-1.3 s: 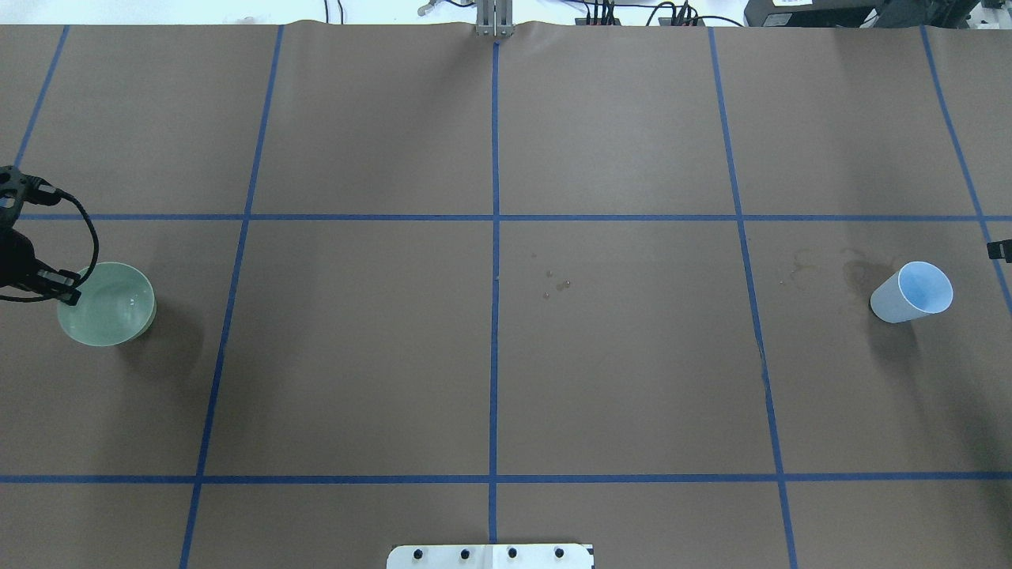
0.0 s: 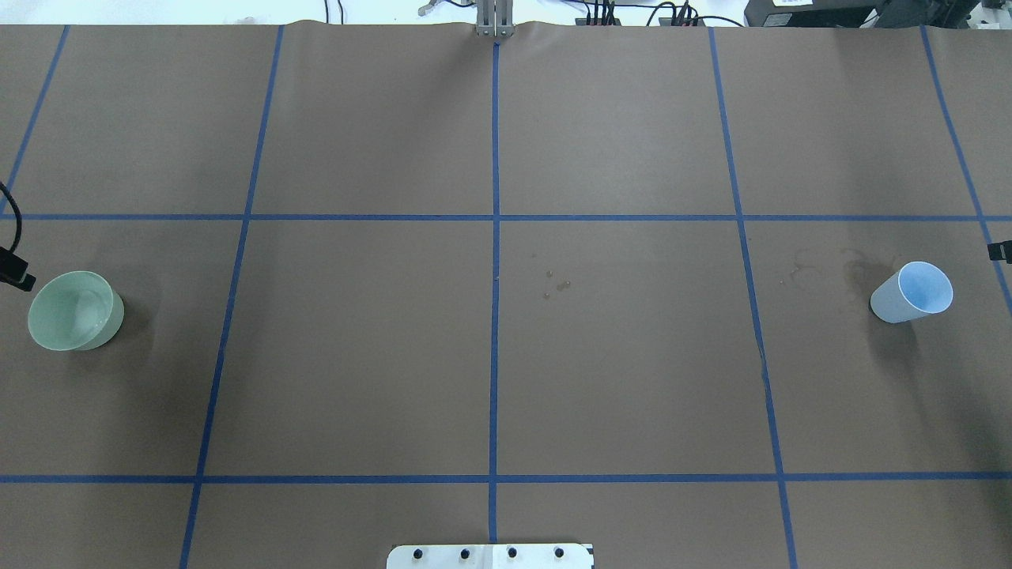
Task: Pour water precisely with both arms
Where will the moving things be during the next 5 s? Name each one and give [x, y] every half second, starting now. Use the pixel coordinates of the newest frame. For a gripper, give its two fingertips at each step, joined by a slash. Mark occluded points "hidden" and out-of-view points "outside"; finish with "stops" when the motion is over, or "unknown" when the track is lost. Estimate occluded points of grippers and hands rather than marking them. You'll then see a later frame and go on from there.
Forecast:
robot's left gripper: outside/[27, 287] outside outside outside outside outside outside outside outside outside outside
robot's right gripper: [992, 252]/outside [1010, 256]/outside outside outside outside outside outside outside outside outside outside

